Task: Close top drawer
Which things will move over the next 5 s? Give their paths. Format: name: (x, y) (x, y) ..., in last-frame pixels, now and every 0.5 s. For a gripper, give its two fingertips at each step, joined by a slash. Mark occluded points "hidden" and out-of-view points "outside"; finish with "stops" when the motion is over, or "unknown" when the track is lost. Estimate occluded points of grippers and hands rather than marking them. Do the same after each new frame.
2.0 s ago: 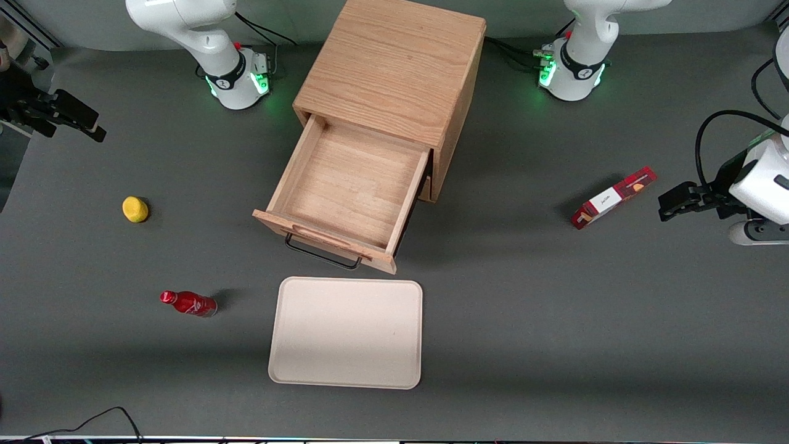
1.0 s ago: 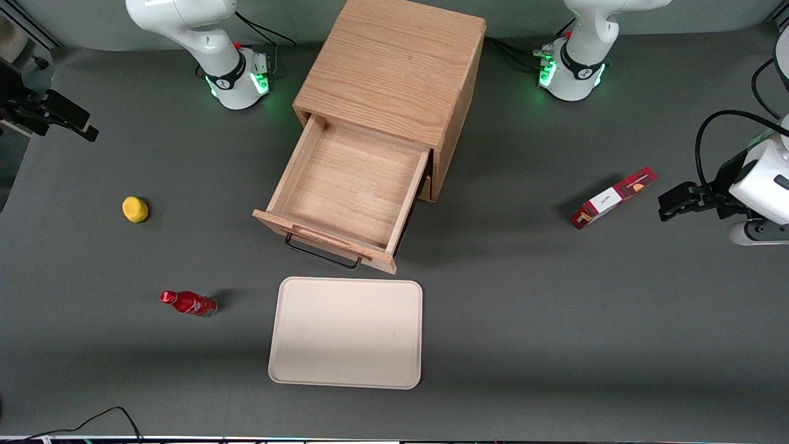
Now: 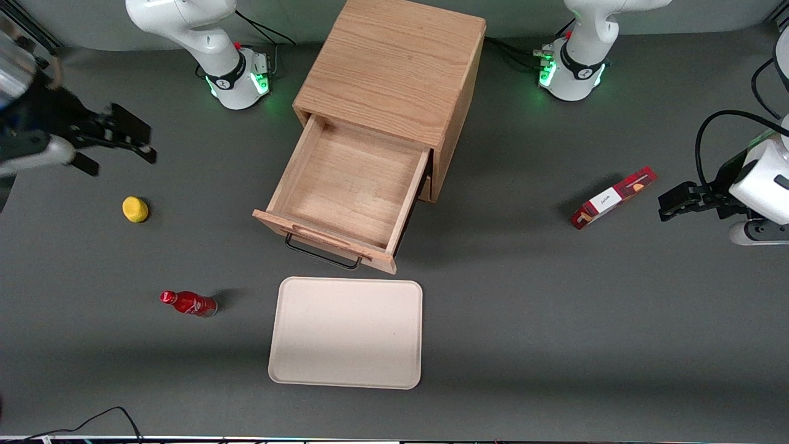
wooden top drawer: (346, 191) (346, 191) (346, 191) (346, 191) (346, 191) (346, 191) (346, 191) (346, 191) (347, 189) (351, 181) (358, 165)
left gripper: (152, 162)/(157, 153) (230, 207)/(232, 198) (247, 212)/(251, 208) (258, 213)/(262, 209) (271, 229)/(272, 224) (286, 241)/(283, 235) (296, 242)/(291, 237) (304, 242)/(297, 238) (313, 239)/(306, 235) (324, 230)/(317, 227) (333, 210)/(326, 206)

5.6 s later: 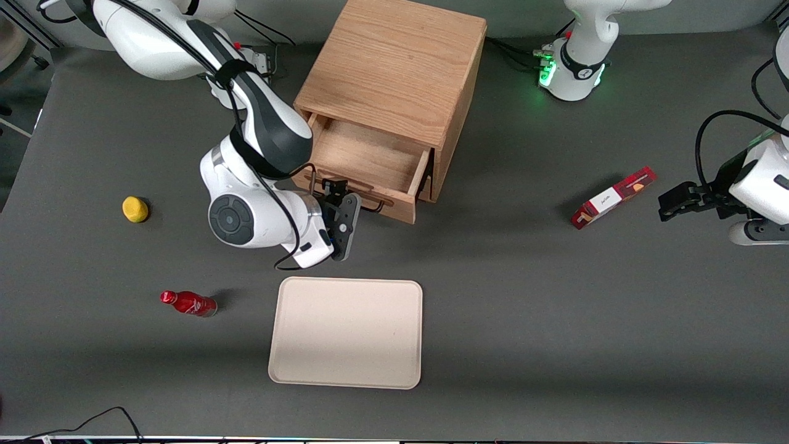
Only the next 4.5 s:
wooden top drawer: (367, 146) (372, 134) (378, 121) (382, 112) (386, 105) stops
left gripper: (344, 185)/(337, 183) (352, 170)/(345, 167) (358, 159)/(351, 157) (366, 150)/(359, 148) (374, 142)/(366, 139) (373, 138)/(366, 135) (359, 111)/(352, 108) (294, 79)/(288, 72) (111, 101)/(112, 92) (91, 129)/(95, 119)

